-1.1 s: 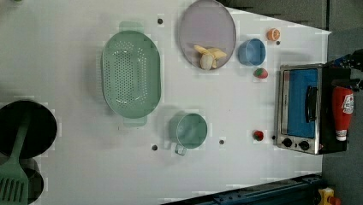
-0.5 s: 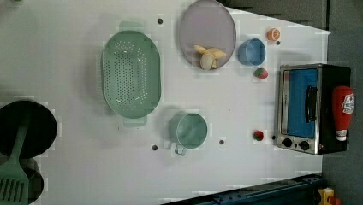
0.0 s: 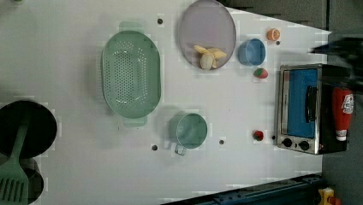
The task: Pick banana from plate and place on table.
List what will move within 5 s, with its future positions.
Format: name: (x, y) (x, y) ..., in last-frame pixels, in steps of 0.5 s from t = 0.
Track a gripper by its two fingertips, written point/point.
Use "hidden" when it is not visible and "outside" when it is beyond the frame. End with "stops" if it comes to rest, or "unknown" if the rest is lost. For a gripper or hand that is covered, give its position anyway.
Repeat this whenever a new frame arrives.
peeled toy banana: (209, 57) (209, 57) (209, 57) (209, 57) (209, 59) (210, 61) (224, 59) (287, 53) (318, 69) (290, 88) (263, 107)
black robot gripper: (309, 52)/(322, 81) (230, 60)/(244, 81) (223, 52)/(234, 75) (215, 45)/(224, 69) (213, 49)/(219, 68) (211, 56)/(216, 68) (224, 54)/(229, 63) (288, 44)/(297, 55) (317, 58)/(328, 71) (288, 78)/(298, 93) (259, 98)/(268, 115)

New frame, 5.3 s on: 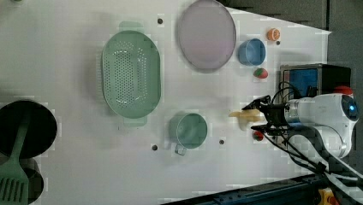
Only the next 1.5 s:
peeled toy banana: (247, 117) (237, 103) stops
black robot gripper: (242, 109)/(251, 127) (254, 93)/(264, 116) (314, 66)/(321, 95) (347, 70)/(356, 101)

